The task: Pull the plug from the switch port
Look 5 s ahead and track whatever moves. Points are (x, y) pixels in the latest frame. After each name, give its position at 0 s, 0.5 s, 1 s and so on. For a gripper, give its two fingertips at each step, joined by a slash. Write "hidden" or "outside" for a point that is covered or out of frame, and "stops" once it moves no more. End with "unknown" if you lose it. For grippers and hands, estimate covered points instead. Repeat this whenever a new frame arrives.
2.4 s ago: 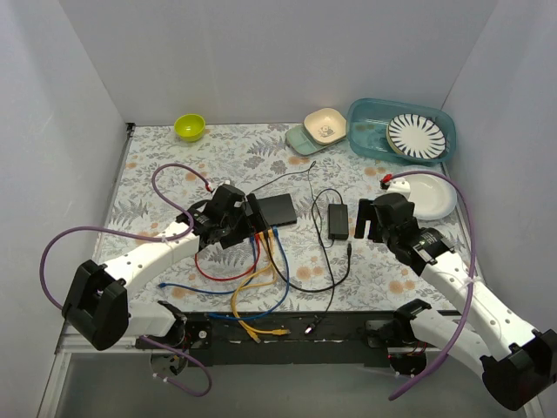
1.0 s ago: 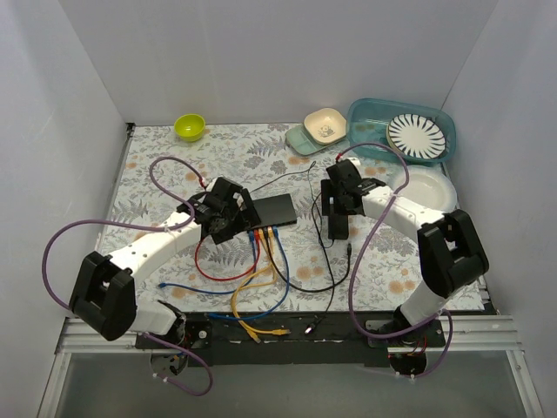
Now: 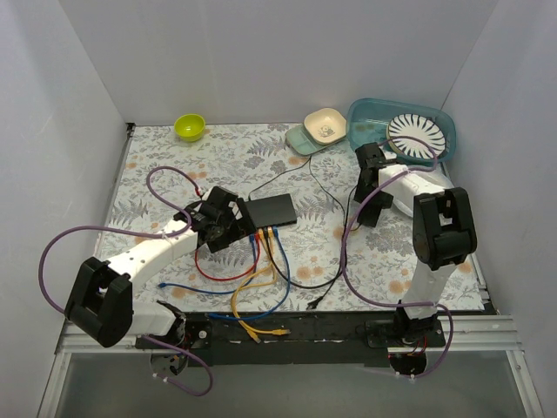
black network switch: (269, 212) (269, 212) (269, 212) (268, 213) (264, 218) (260, 224) stops
blue ethernet cable: (218, 277) (218, 277) (218, 277) (217, 278) (209, 283) (202, 288) stops
red ethernet cable: (226, 257) (226, 257) (226, 257) (225, 257) (217, 259) (211, 260) stops
yellow ethernet cable: (256, 288) (256, 288) (256, 288) (254, 289) (247, 292) (239, 297) stops
robot's left gripper: (227, 244)/(254, 230) (222, 241)/(248, 224) (225, 230)/(235, 220) (237, 228)/(242, 224) (230, 233)/(236, 228) (219, 238)/(231, 230) (224, 228)/(244, 209) (229, 247)/(243, 229) (227, 250)/(240, 235) (228, 246)/(236, 236) (232, 242)/(235, 237)
robot's right gripper: (365, 203)/(383, 207) (304, 180)/(327, 181) (304, 195)/(304, 195) (293, 210)/(293, 210) (289, 232)/(289, 232) (288, 240)/(288, 240) (262, 208)/(264, 207) (258, 218)/(260, 219) (260, 220)/(261, 220) (254, 225)/(254, 225) (251, 227)/(251, 227)

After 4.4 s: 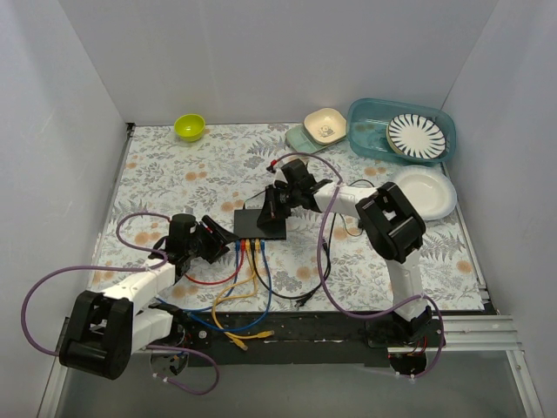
robot's left gripper: (228, 247)/(237, 236) (230, 244)/(235, 237) (235, 243)/(237, 238) (238, 244)/(240, 240) (238, 244)/(240, 240) (239, 241)/(240, 239) (239, 242)/(240, 239) (236, 249)/(237, 247) (240, 243)/(241, 241) (242, 236)/(244, 234) (241, 244)/(242, 241)
robot's right gripper: (257, 222)/(257, 222) (252, 227)/(252, 227) (250, 227)/(250, 227) (251, 226)/(251, 226) (251, 226)/(251, 226) (251, 226)/(251, 226) (250, 226)/(250, 226) (249, 225)/(249, 225) (254, 227)/(254, 227) (255, 236)/(255, 236) (248, 232)/(248, 232)

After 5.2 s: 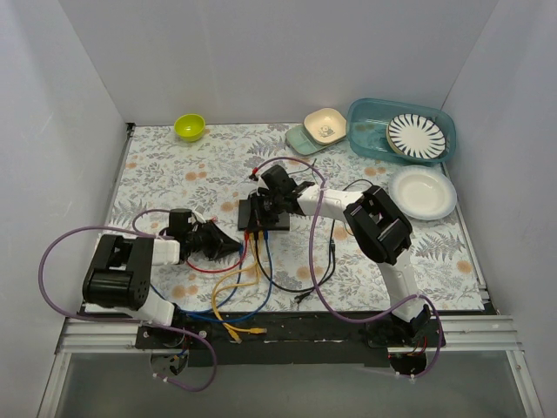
blue ethernet cable: (202, 290) (188, 283) stops
robot's left gripper: (239, 247)/(241, 245) (196, 237)/(202, 228) (219, 224)/(226, 212) (243, 237)/(248, 230) (243, 235)/(248, 228) (246, 231)/(248, 226) (246, 230)/(250, 225) (247, 230)/(249, 227) (247, 231)/(249, 229) (243, 241)/(244, 240) (246, 239)/(250, 233)
robot's right gripper: (248, 230)/(248, 230) (255, 227)/(256, 227) (263, 205)/(264, 205) (262, 206)/(262, 206) (262, 207)/(262, 207) (262, 207)/(262, 207) (262, 208)/(262, 208) (262, 208)/(262, 208) (262, 208)/(262, 208) (261, 209)/(261, 209) (263, 202)/(265, 202)

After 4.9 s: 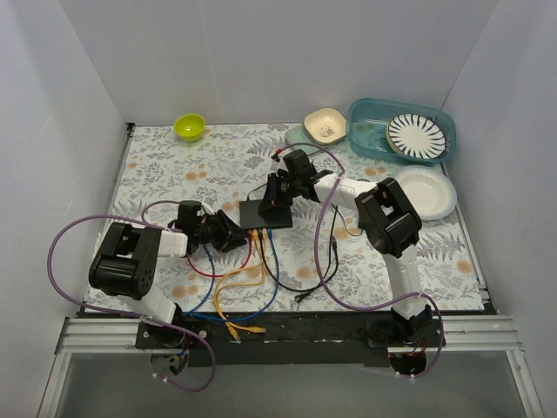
black network switch: (265, 214) (269, 212) (276, 220) stops
red ethernet cable: (218, 253) (218, 247) stops
yellow ethernet cable: (240, 286) (238, 284) (228, 282) stops
robot's left gripper: (245, 241)/(250, 235) (248, 230)/(253, 224) (250, 228)/(254, 223) (249, 231)/(253, 226) (246, 238)/(251, 231) (248, 236)/(252, 231) (246, 228)/(251, 222) (247, 227)/(251, 222) (250, 231)/(255, 226) (252, 230)/(254, 227) (252, 233)/(254, 231)
robot's right gripper: (260, 208)/(262, 208) (281, 196)/(283, 196) (287, 206)/(289, 206) (260, 220)/(261, 220) stops

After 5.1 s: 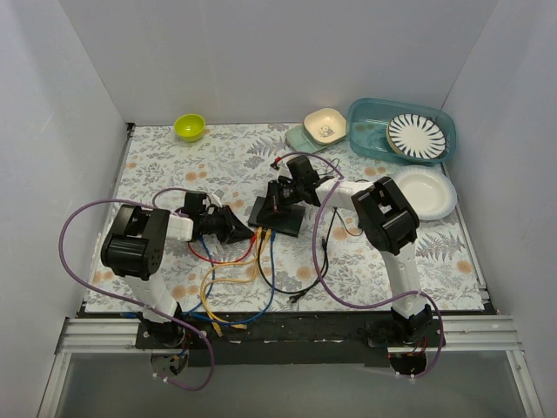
red ethernet cable: (218, 245) (181, 258) (178, 264) stops
robot's left gripper: (252, 237)/(253, 235) (212, 241)/(215, 236) (232, 233)/(242, 221) (256, 239)/(263, 231) (256, 236)/(262, 230) (258, 232)/(263, 224) (254, 225)/(259, 218) (258, 225)/(264, 219) (261, 226)/(265, 223) stops

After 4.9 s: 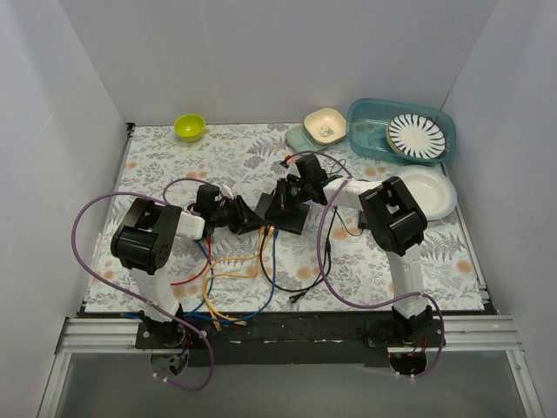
robot's left gripper: (262, 227)/(265, 224) (261, 229)/(266, 225) (262, 229)/(264, 227) (260, 244)/(263, 242) (231, 252)/(238, 246) (233, 235)/(248, 221) (263, 238)/(271, 232) (264, 229)/(270, 224) (264, 229)/(271, 224) (265, 231)/(269, 228) (267, 230)/(269, 229)

